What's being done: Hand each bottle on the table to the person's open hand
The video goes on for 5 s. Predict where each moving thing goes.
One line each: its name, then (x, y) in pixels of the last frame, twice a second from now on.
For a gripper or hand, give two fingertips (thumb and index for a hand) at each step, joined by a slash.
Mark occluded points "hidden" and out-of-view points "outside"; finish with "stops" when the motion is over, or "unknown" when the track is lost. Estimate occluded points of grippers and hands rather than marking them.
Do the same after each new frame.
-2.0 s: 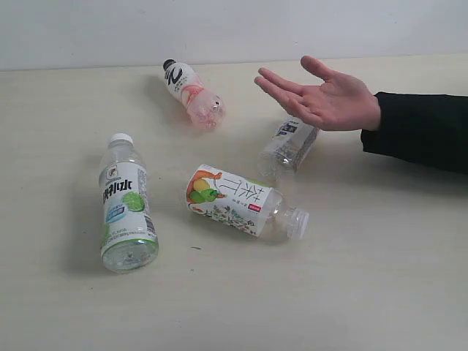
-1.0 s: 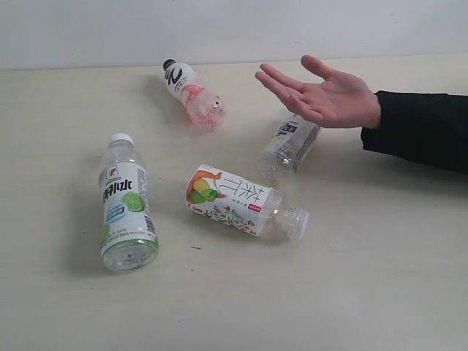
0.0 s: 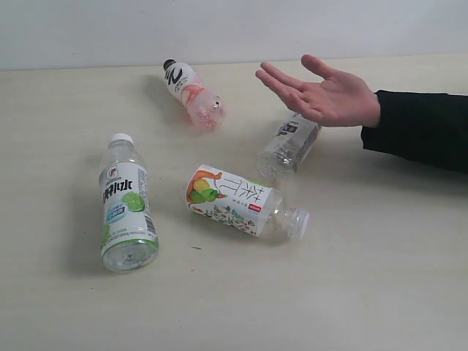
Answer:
clear bottle with fruit label: (244, 203) (244, 203) (244, 203) (244, 203) (244, 203) (244, 204) (244, 205) (239, 212) (235, 149) (286, 121) (337, 93)
person's hand: (303, 57)/(262, 64) (303, 57)/(262, 64) (303, 57)/(262, 63) (303, 56)/(262, 63) (303, 57)/(261, 64) (303, 57)/(261, 65) (303, 59)/(261, 66) (303, 59)/(261, 66) (303, 61)/(260, 69) (302, 62)/(260, 73) (300, 63)/(259, 77)
robot's right gripper: outside outside (446, 93)/(450, 91) (304, 205)/(326, 166) (247, 210)/(268, 152) (235, 225)/(251, 171) (238, 242)/(253, 189) (236, 235)/(249, 197) (227, 182)/(250, 144) (309, 113)/(351, 71) (398, 118)/(452, 92)

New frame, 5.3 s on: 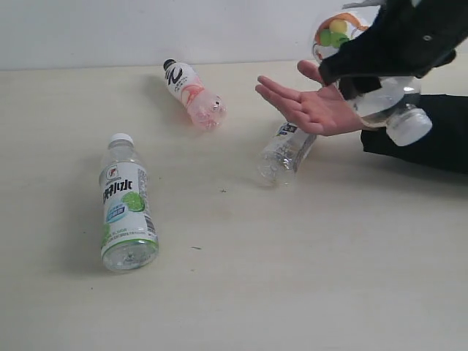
clear bottle with fruit label: (368, 76) (347, 87) (331, 96) (329, 95) (327, 95) (321, 91) (317, 82) hidden hidden hidden hidden
person's hand: (300, 64)/(259, 79) (299, 64)/(260, 83) (298, 63)/(261, 85) (298, 63)/(261, 84) (299, 63)/(261, 85) (305, 62)/(258, 93) (313, 46)/(261, 94) outside outside outside outside
robot's right gripper: (342, 91)/(389, 74) (309, 102)/(350, 91) (308, 106)/(349, 95) (304, 109)/(356, 94) (294, 111)/(359, 89) (318, 24)/(386, 4) (449, 54)/(450, 54) outside outside outside outside

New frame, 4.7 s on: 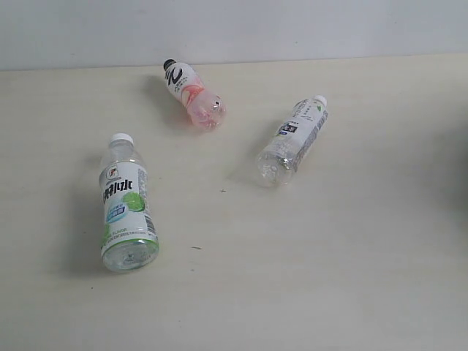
robot's right gripper: outside outside outside outside outside (437, 51)/(460, 40) (185, 130)/(238, 106) (100, 176)/(152, 154) (94, 184)/(152, 160) (103, 205)/(159, 181) (101, 215)/(165, 187)

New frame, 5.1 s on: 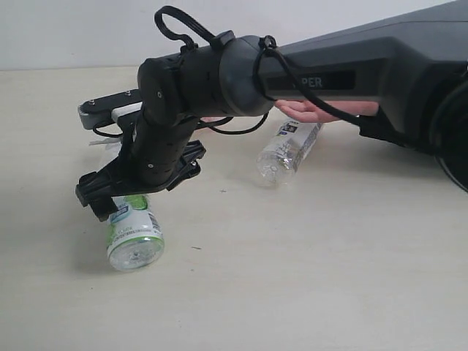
clear bottle with lime label: (129, 205) (134, 205) (139, 202) (128, 168) (132, 91) (307, 53) (343, 80) (320, 89) (315, 95) (315, 99) (322, 88)
person's hand: (299, 50)/(252, 76) (300, 49)/(252, 76) (300, 49)/(252, 76) (300, 50)/(252, 77) (299, 50)/(252, 78) (299, 51)/(252, 78) (300, 53)/(254, 80) (303, 55)/(259, 78) (307, 57)/(260, 80) (311, 58)/(261, 82) (320, 46)/(268, 70)
robot's right gripper: (101, 215)/(165, 187) (106, 223)/(168, 195) (125, 226)/(163, 208) (118, 210)/(157, 192) (118, 124)/(164, 103) (271, 74)/(318, 59) (312, 100)/(356, 90) (290, 103)/(328, 94) (291, 115)/(329, 106) (282, 116)/(341, 101) (285, 68)/(348, 53)

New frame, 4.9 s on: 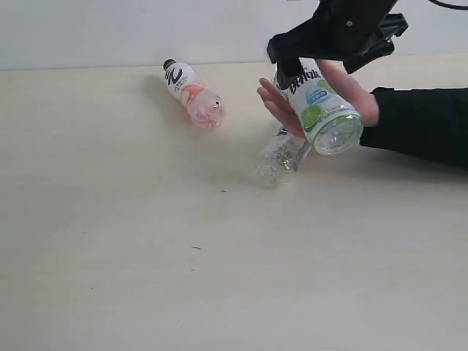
clear bottle with lime label: (315, 99) (349, 46) hidden hidden hidden hidden hidden hidden hidden hidden hidden
person's hand: (316, 57)/(261, 80) (336, 0)/(294, 26) outside outside outside outside outside outside (295, 38)/(241, 67) (295, 38)/(241, 67) (298, 34)/(245, 60)
robot's right gripper: (281, 84)/(344, 69) (379, 0)/outside outside outside outside outside outside outside stops

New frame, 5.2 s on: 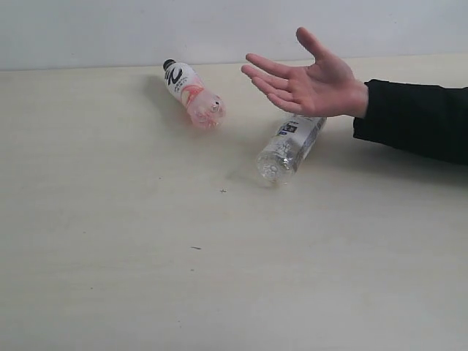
robot's left gripper: outside outside outside outside outside (15, 68)/(29, 64) (128, 71)/(169, 84) (193, 91)/(236, 109) (243, 112)/(286, 132) (246, 119)/(288, 139) (249, 123)/(296, 144)

